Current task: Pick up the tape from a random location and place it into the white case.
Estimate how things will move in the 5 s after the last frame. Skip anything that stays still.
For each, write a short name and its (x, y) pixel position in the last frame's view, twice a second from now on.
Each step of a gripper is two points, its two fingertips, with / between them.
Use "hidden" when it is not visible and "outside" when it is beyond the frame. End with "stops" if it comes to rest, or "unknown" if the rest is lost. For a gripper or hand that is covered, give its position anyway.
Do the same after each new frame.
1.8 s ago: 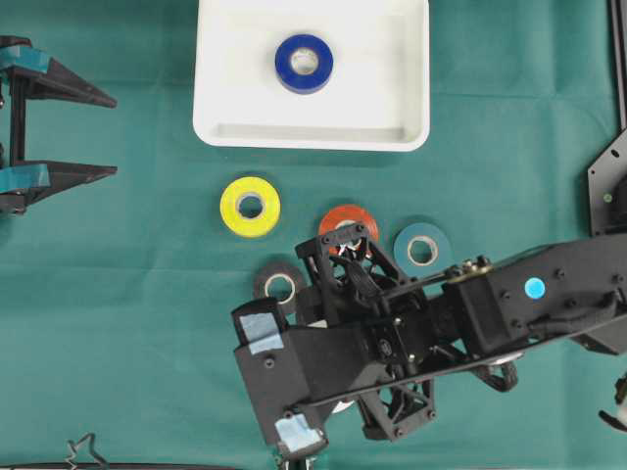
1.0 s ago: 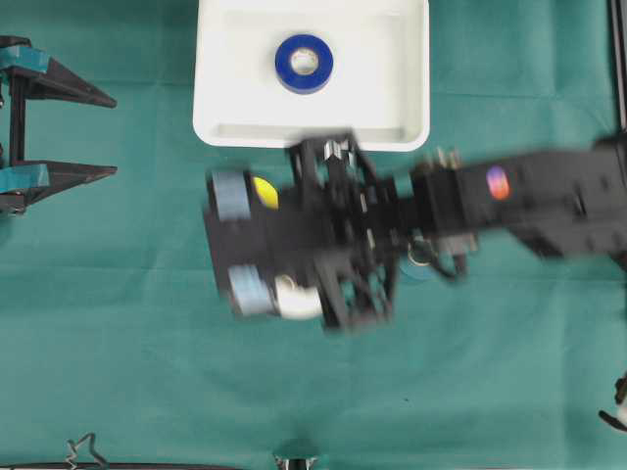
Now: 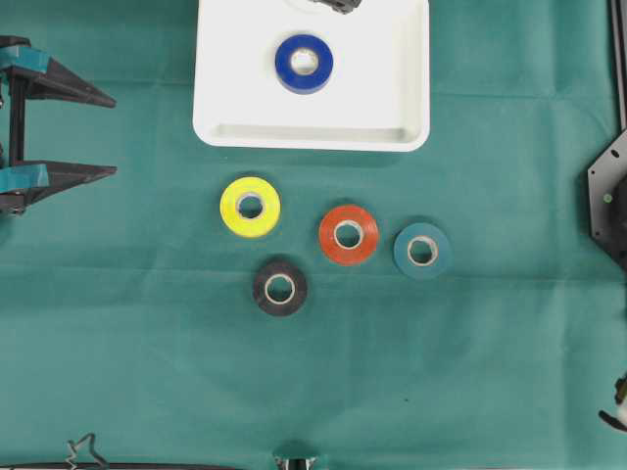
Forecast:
white tape roll: (312, 0) (354, 0) (372, 0) (374, 0) (375, 4) (373, 15) (372, 29) (371, 51) (371, 51) (371, 60) (372, 61)
robot's right gripper: outside outside outside outside outside outside (369, 23)/(379, 1) (366, 42)/(374, 22) (366, 43)/(375, 23) (361, 59)/(383, 6) (364, 50)/outside

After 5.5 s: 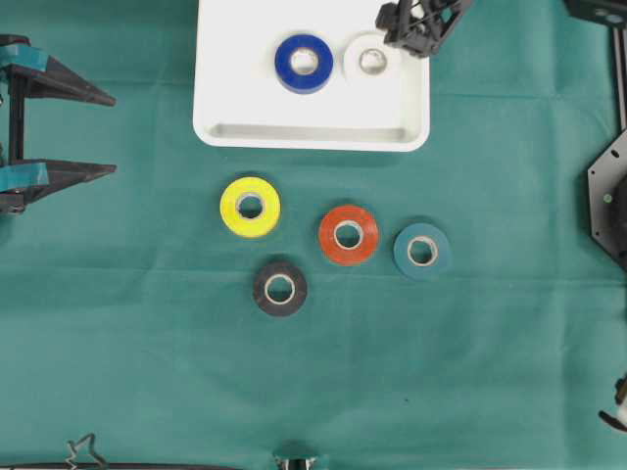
robot's left gripper: (115, 98)/(113, 178) (115, 98)/(114, 179) (114, 94)/(114, 174) (114, 94)/(114, 174) (113, 94)/(113, 174) (113, 93)/(113, 173) (113, 94)/(113, 174) (114, 161)/(96, 242) (127, 165)/(109, 245) (201, 178)/(185, 258) (267, 175)/(254, 256)
robot's right gripper: (372, 19)/outside (361, 45)/outside (329, 128)/(339, 59) (406, 128)/(417, 53) (495, 140)/(505, 66) (508, 160)/(516, 91) stops

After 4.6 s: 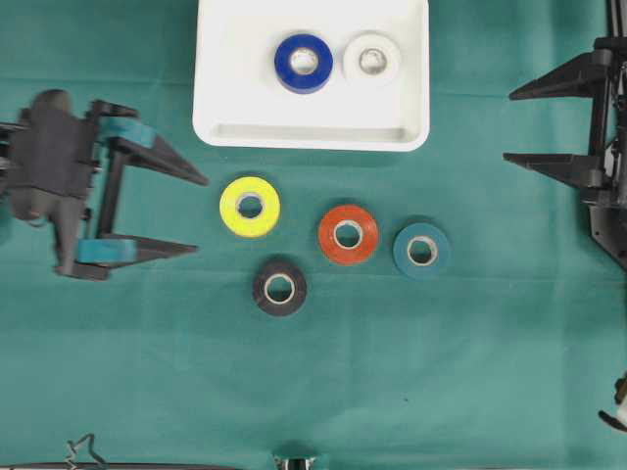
robot's left gripper: (211, 179)/(195, 259) (266, 173)/(253, 254) (266, 169)/(255, 249) (257, 173)/(247, 249) (256, 172)/(246, 248) (255, 172)/(245, 248) (250, 174)/(240, 249) (254, 188)/(245, 256) (253, 200)/(244, 264) stops

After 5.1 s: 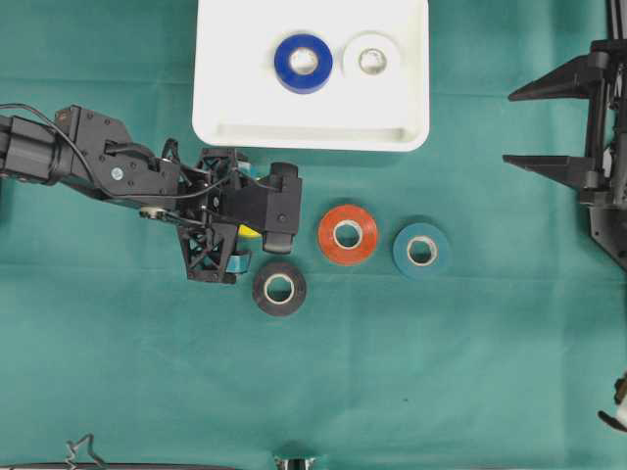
yellow tape roll: (250, 207) (250, 207) (250, 207) (244, 196) (238, 185) (233, 178) (230, 175) (229, 175) (226, 137) (221, 43) (236, 13)
robot's left gripper: (250, 203)/(242, 263) (247, 224)/(245, 239) (247, 224)/(245, 239) (242, 218)/(240, 235) (239, 203)/(236, 222) (227, 189)/(224, 210) (226, 188)/(223, 209) (225, 188)/(222, 209) (227, 162)/(225, 183) (229, 56)/(232, 75) (232, 17)/(237, 35)

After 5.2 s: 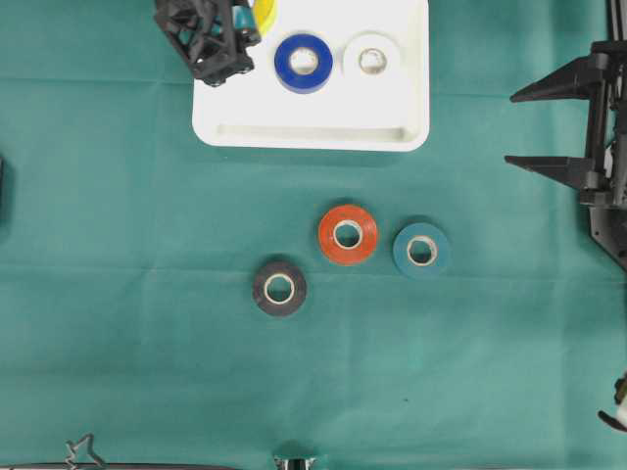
yellow tape roll: (244, 7) (250, 5) (243, 14) (237, 23) (236, 37) (238, 48) (243, 55) (247, 60) stops
robot's left gripper: (251, 17)/(256, 35) (256, 15)/(261, 33) (244, 20)/(249, 37) (244, 35)/(249, 52) (239, 57)/(244, 71) (246, 62)/(251, 76) (244, 52)/(256, 97) (250, 39)/(265, 95) outside/(265, 61) (252, 3)/(268, 69) (281, 96)/(283, 166)

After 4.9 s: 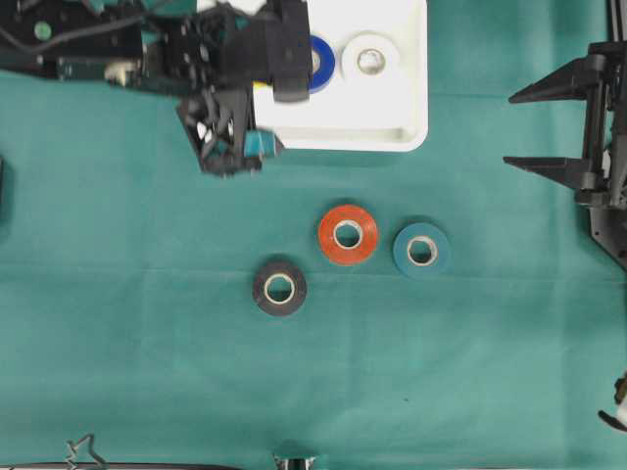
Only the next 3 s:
robot's left gripper: (276, 84)/(280, 153) (287, 101)/(288, 171) (263, 92)/(263, 166) (214, 77)/(215, 157) (184, 85)/(185, 163) stops
robot's right gripper: (507, 163)/(515, 97) (507, 163)/(515, 97) (507, 163)/(515, 97) (507, 163)/(515, 97) (507, 163)/(515, 97) (483, 161)/(489, 93) (429, 153)/(435, 82)

